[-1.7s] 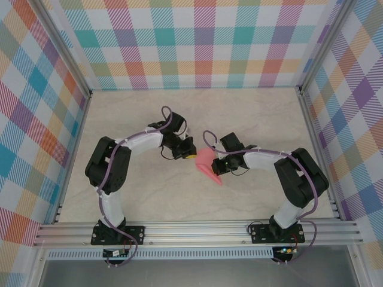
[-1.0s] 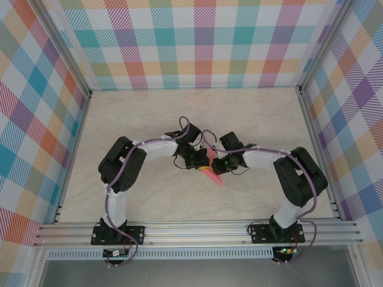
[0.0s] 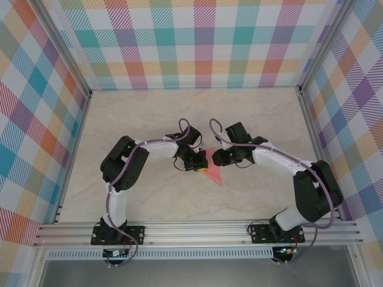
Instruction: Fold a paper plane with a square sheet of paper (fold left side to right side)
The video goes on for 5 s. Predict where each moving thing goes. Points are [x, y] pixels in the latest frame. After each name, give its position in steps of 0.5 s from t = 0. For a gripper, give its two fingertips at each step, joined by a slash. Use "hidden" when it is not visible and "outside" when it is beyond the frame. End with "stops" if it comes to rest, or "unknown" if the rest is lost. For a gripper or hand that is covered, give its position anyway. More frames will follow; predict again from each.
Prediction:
robot's left gripper: [206, 169]/[206, 169] [206, 169]/[206, 169] [206, 169]/[206, 169] [206, 169]/[206, 169] [206, 169]/[206, 169] [206, 169]/[206, 169] [206, 169]/[206, 169] [206, 168]/[206, 168] [206, 164]/[206, 164] [213, 176]/[213, 176] [213, 177]/[213, 177]
robot's right gripper: [214, 161]/[219, 159] [210, 179]/[212, 179] [211, 180]/[212, 181] [212, 180]/[214, 180] [215, 180]/[216, 180] [222, 185]/[223, 185] [221, 178]/[222, 178] [218, 181]/[219, 181] stops

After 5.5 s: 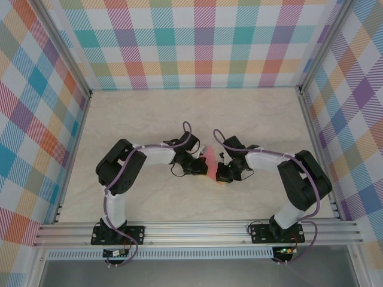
robot's left gripper: [206, 173]/[206, 173] [193, 164]/[193, 164] [183, 155]/[186, 154] [195, 163]/[200, 161] [201, 159]/[204, 158] [203, 157]/[205, 156] [203, 156]/[205, 155] [201, 154]/[205, 153] [187, 144]/[193, 140] [185, 156]/[191, 152] [193, 160]/[199, 157]
robot's right gripper: [218, 181]/[218, 181] [218, 181]/[218, 181] [217, 171]/[227, 171] [218, 169]/[231, 168] [220, 164]/[233, 163] [207, 176]/[219, 170] [205, 175]/[215, 168] [210, 176]/[216, 172] [213, 174]/[216, 172] [213, 174]/[215, 173] [207, 171]/[208, 170]

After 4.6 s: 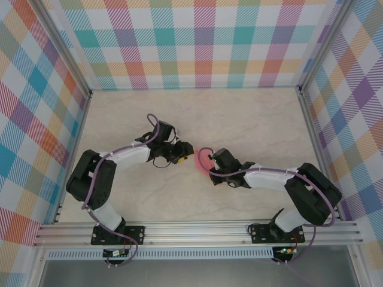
robot's left gripper: [187, 157]/[194, 154] [195, 162]/[201, 158] [199, 160]/[204, 157] stops
robot's right gripper: [212, 174]/[214, 173] [207, 172]/[208, 171] [207, 170]/[208, 170] [206, 172]/[208, 172] [206, 171]/[209, 171] [207, 168]/[212, 168] [209, 156]/[214, 158] [209, 156]/[210, 156] [212, 158]/[212, 158] stops

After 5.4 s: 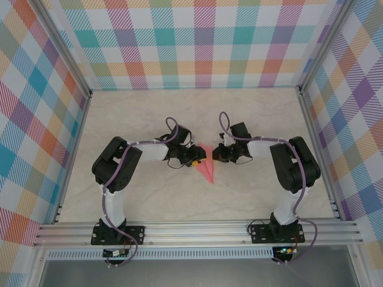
robot's left gripper: [201, 162]/[206, 159] [201, 162]/[206, 159] [201, 162]/[206, 159] [200, 162]/[205, 159] [207, 152]/[208, 151] [206, 156]/[207, 155] [205, 159]/[206, 158] stops
robot's right gripper: [211, 158]/[211, 158] [211, 158]/[211, 158] [211, 159]/[211, 159] [212, 159]/[212, 159] [212, 159]/[212, 159] [212, 159]/[212, 159] [212, 159]/[212, 159] [211, 153]/[215, 154] [203, 168]/[205, 168] [206, 173]/[208, 174] [207, 175]/[209, 175]

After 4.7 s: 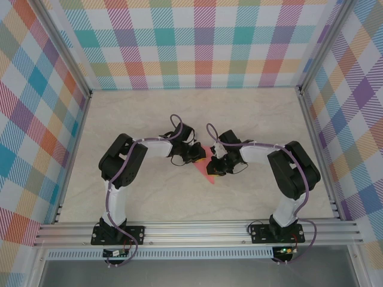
robot's left gripper: [205, 159]/[206, 158] [205, 159]/[206, 158] [205, 160]/[206, 159] [206, 161]/[207, 161] [206, 162]/[207, 161] [207, 162]/[207, 162] [207, 162]/[207, 162] [205, 160]/[207, 159] [200, 143]/[201, 143] [198, 148]/[198, 148] [214, 167]/[214, 167]
robot's right gripper: [207, 174]/[209, 175] [207, 175]/[208, 175] [208, 178]/[210, 179] [211, 183]/[212, 183] [212, 185]/[213, 185] [217, 194]/[218, 194] [209, 181]/[210, 181] [212, 184]/[212, 184] stops

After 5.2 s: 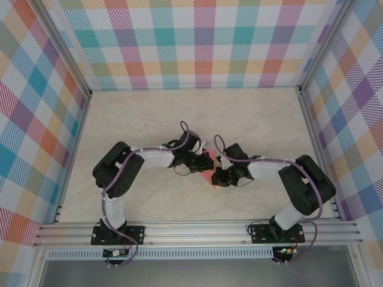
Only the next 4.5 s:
pink paper sheet: [206, 166] [206, 166] [206, 166] [207, 166] [208, 166] [208, 166] [208, 165] [208, 159] [206, 145] [205, 131]
robot's left gripper: [214, 168]/[214, 168] [213, 172]/[213, 172] [213, 170]/[213, 170] [208, 155]/[208, 155] [194, 135]/[197, 133] [203, 158]/[207, 156] [208, 154]/[210, 153] [210, 146]/[210, 146] [201, 116]/[201, 116] [202, 111]/[202, 111]
robot's right gripper: [212, 184]/[212, 184] [212, 184]/[212, 184] [212, 185]/[212, 185] [212, 184]/[212, 184] [210, 166]/[218, 167] [221, 158]/[239, 157] [226, 162]/[244, 162] [227, 159]/[241, 163] [221, 145]/[226, 149] [205, 144]/[208, 145]

